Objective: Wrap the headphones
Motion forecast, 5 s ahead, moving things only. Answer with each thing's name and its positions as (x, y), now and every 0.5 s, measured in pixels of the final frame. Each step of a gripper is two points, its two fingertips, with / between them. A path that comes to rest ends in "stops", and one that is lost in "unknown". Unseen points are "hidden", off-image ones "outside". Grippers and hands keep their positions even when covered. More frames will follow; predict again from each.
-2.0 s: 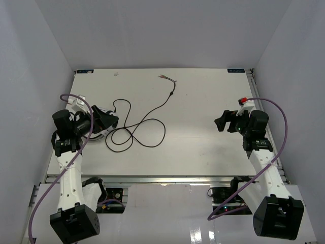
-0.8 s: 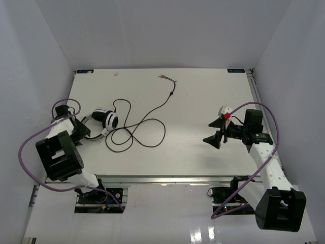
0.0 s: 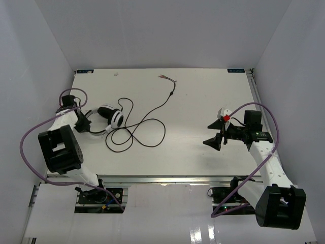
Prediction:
white and black headphones: (105, 119) (162, 90) (177, 93) (180, 79) (180, 70) (176, 70) (174, 70) (170, 65) (162, 48) (168, 68) (171, 121)
black headphone cable: (139, 124) (146, 123) (148, 123) (152, 122) (153, 121) (153, 121) (152, 121) (152, 120) (151, 117) (150, 119) (153, 124)
robot's left gripper: (89, 130)/(89, 130) (140, 89)/(140, 89) (156, 93)/(156, 93) (159, 78)/(159, 78) (159, 72)/(159, 72) (154, 73)/(154, 73) (152, 72)/(152, 72) (149, 69)/(149, 69) (138, 55)/(138, 55) (148, 75)/(148, 75) (153, 122)/(153, 122)
robot's right gripper: (202, 142)/(207, 127) (197, 131)/(202, 115) (186, 113)/(190, 99) (183, 108)/(186, 95) (178, 107)/(182, 96) (188, 113)/(194, 99) (188, 126)/(186, 108) (174, 130)/(173, 120) (174, 118)/(174, 118) (178, 116)/(178, 116) (190, 101)/(190, 101)

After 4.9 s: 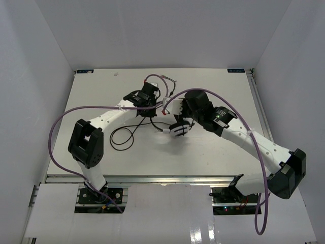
white and black headphones: (172, 119) (170, 124) (169, 101) (173, 98) (173, 97) (172, 106) (177, 117) (183, 123) (185, 122) (184, 119) (185, 114)
black headphone cable: (152, 124) (154, 125) (151, 122) (151, 120) (152, 120) (153, 120) (153, 121) (154, 121) (155, 120) stops
robot's left gripper: (152, 115)/(152, 115) (150, 118)/(150, 118) (146, 98)/(146, 98) (153, 99)/(153, 99) (155, 93)/(155, 93) (153, 105)/(153, 105) (160, 108)/(160, 108) (168, 114)/(168, 114) (171, 115)/(171, 115) (169, 114)/(169, 114) (167, 108)/(167, 108)
robot's right gripper: (189, 102)/(189, 102) (188, 107)/(188, 107) (184, 105)/(184, 105) (181, 106)/(182, 106) (182, 109)/(182, 109) (192, 100)/(192, 100) (185, 103)/(185, 102) (189, 99)/(189, 98) (188, 101)/(188, 101) (191, 100)/(191, 99) (186, 98)/(186, 98)

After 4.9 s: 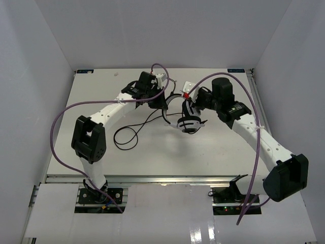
white and black headphones: (185, 114) (185, 113) (186, 109) (186, 119) (187, 121) (187, 117) (187, 113) (194, 93) (196, 72) (193, 65) (189, 63)
black headphone cable: (156, 118) (155, 118) (155, 118) (155, 119) (155, 119) (155, 117) (155, 116) (157, 112) (156, 107) (155, 104) (154, 104)
robot's left gripper: (167, 108)/(167, 108) (170, 108)/(170, 108) (170, 108)/(170, 108) (168, 119)/(168, 119) (170, 115)/(170, 115) (171, 112)/(171, 112) (171, 104)/(171, 104) (178, 89)/(178, 89) (173, 66)/(173, 66) (169, 65)/(169, 65) (165, 65)/(165, 65)
robot's right gripper: (187, 98)/(187, 97) (182, 100)/(182, 100) (183, 101)/(183, 101) (188, 95)/(188, 95) (189, 98)/(189, 97) (191, 102)/(192, 101) (192, 101)/(192, 100) (185, 105)/(186, 99) (175, 109)/(174, 108) (164, 103)/(167, 94) (159, 101)/(165, 93)

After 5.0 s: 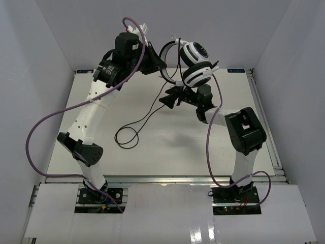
white and black headphones: (189, 64) (186, 62) (182, 56) (170, 47) (155, 58) (153, 86) (158, 102) (164, 108) (168, 111) (177, 95) (182, 75)
black headphone cable: (154, 104) (153, 104) (152, 102) (151, 100) (151, 103) (152, 111) (153, 116) (155, 117) (156, 117) (158, 110) (162, 103)
robot's left gripper: (166, 65)/(166, 65) (164, 64)/(164, 64) (160, 61)/(160, 61) (149, 56)/(149, 56) (128, 63)/(128, 63) (129, 86)/(129, 86) (136, 100)/(136, 100) (144, 101)/(144, 101) (148, 100)/(148, 100) (156, 86)/(156, 86) (162, 60)/(162, 60)
robot's right gripper: (159, 99)/(165, 92) (155, 96)/(163, 90) (149, 98)/(151, 96) (146, 103)/(146, 103) (165, 109)/(165, 109) (175, 99)/(175, 99) (174, 90)/(174, 89) (173, 90)/(173, 90) (171, 95)/(172, 94) (167, 104)/(168, 96) (159, 113)/(158, 110)

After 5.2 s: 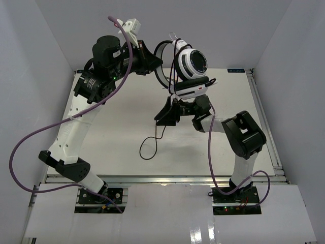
white and black headphones: (184, 69) (181, 66) (178, 65) (176, 65) (172, 56) (168, 57) (161, 97) (163, 111) (173, 112) (180, 94) (176, 51)
black headphone cable: (166, 102) (165, 100) (164, 100) (164, 100) (163, 95) (163, 95) (165, 111) (175, 113) (179, 110) (172, 98) (168, 71)
robot's left gripper: (162, 61)/(162, 61) (158, 59)/(158, 59) (153, 57)/(153, 57) (153, 59)/(153, 59) (146, 56)/(146, 56) (139, 58)/(139, 58) (140, 90)/(140, 90) (141, 106)/(141, 106) (153, 107)/(153, 107) (165, 80)/(165, 80) (158, 38)/(158, 38)
robot's right gripper: (156, 123)/(154, 118) (163, 105)/(173, 100) (171, 123)/(176, 113) (157, 122)/(158, 111) (156, 120)/(156, 120) (154, 122)/(154, 121) (169, 116)/(169, 116) (184, 96)/(184, 96) (181, 95)/(182, 95) (175, 102)/(175, 100) (161, 121)/(160, 118)

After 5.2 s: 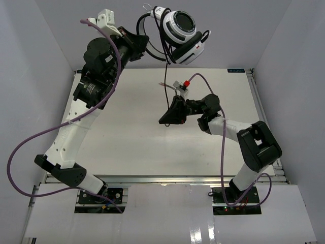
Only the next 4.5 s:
white and black headphones: (174, 37) (155, 53) (155, 87) (163, 115) (171, 108) (179, 94) (177, 91) (170, 93) (163, 102) (158, 111)
black headphone cable: (167, 62) (158, 74) (161, 95) (169, 112) (177, 110) (183, 106) (180, 103) (175, 102) (173, 110) (173, 111)
robot's left gripper: (146, 36)/(146, 36) (124, 55)/(124, 55) (134, 91)/(134, 91) (142, 106)/(142, 106) (150, 98)/(150, 98) (158, 76)/(158, 76) (154, 76)/(154, 76) (147, 79)/(147, 79) (144, 82)/(144, 82) (141, 92)/(141, 92)
robot's right gripper: (159, 121)/(159, 121) (159, 119)/(159, 118) (166, 95)/(167, 94) (174, 89)/(174, 88) (179, 93)/(179, 92) (177, 93)/(177, 91) (179, 95)/(180, 91) (183, 99)/(182, 95) (180, 95)/(180, 91) (184, 83)/(184, 83)

